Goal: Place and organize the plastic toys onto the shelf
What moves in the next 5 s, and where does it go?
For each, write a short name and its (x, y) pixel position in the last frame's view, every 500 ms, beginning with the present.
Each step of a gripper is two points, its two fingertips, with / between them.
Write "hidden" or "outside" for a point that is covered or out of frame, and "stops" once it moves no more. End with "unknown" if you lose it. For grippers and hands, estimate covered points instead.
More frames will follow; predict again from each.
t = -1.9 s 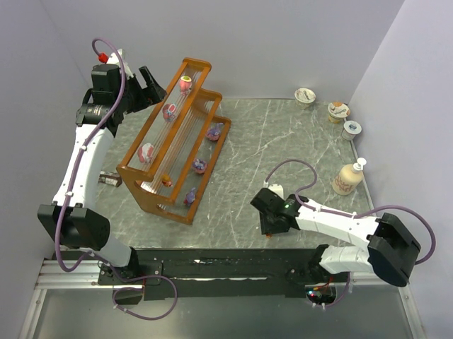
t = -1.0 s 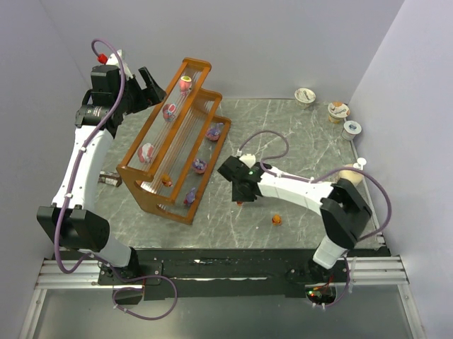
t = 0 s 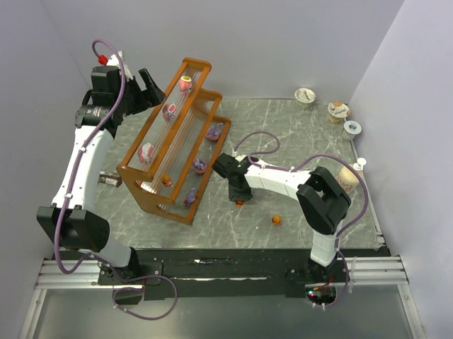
robot's right gripper: (237, 200)/(244, 200) (229, 197)/(247, 196) (234, 200)/(247, 195) (231, 200)/(242, 192) (234, 203)/(244, 196) (237, 203)/(242, 199) (221, 168)/(227, 165) (194, 153)/(201, 150) (185, 150)/(192, 146) (182, 149)/(189, 145) (180, 149)/(187, 146)

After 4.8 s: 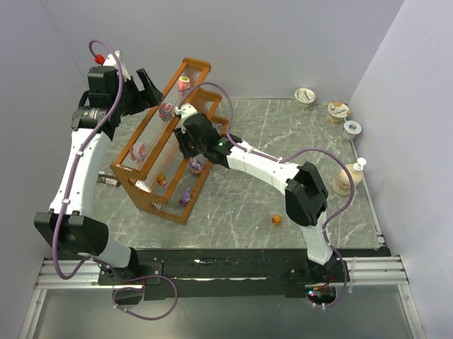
robot's right gripper: (181, 149)/(187, 146) (180, 149)/(187, 146) (180, 149)/(186, 145) (179, 149)/(185, 146) (179, 149)/(185, 146) (179, 149)/(186, 146) (179, 150)/(187, 146) (177, 151)/(187, 146) (173, 152)/(190, 143) (183, 159)/(201, 149) (213, 162)/(233, 158)

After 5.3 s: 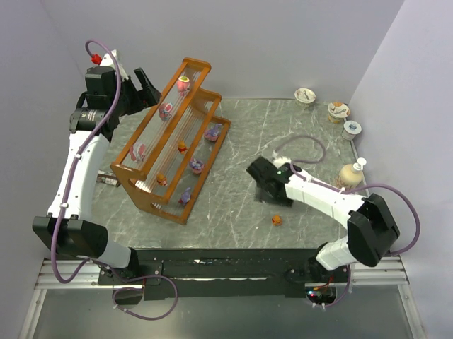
orange bear toy: (277, 220) (277, 220) (276, 220) (268, 216) (235, 186) (234, 186) hidden hidden hidden hidden hidden
robot's right gripper: (264, 200)/(284, 203) (268, 215)/(288, 217) (266, 220)/(280, 219) (265, 217)/(272, 217) (232, 187)/(238, 185) (227, 187)/(243, 182) (228, 188)/(241, 182) (229, 182)/(235, 179) (227, 172)/(233, 169) (215, 136)/(222, 133) (203, 123)/(209, 119)

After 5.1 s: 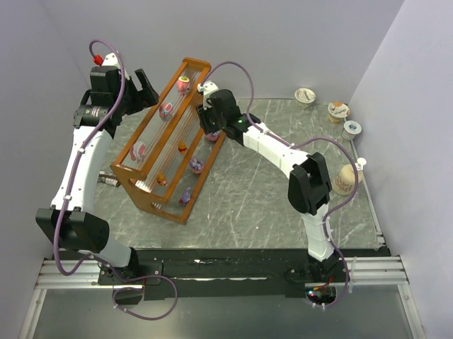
robot's right gripper: (201, 124)/(208, 121) (196, 120)/(202, 116) (194, 118)/(200, 113) (192, 120)/(197, 115) (191, 121)/(195, 116) (191, 121)/(195, 115) (192, 120)/(197, 115) (193, 123)/(199, 116) (192, 123)/(201, 115) (193, 124)/(205, 112) (198, 129)/(211, 117)

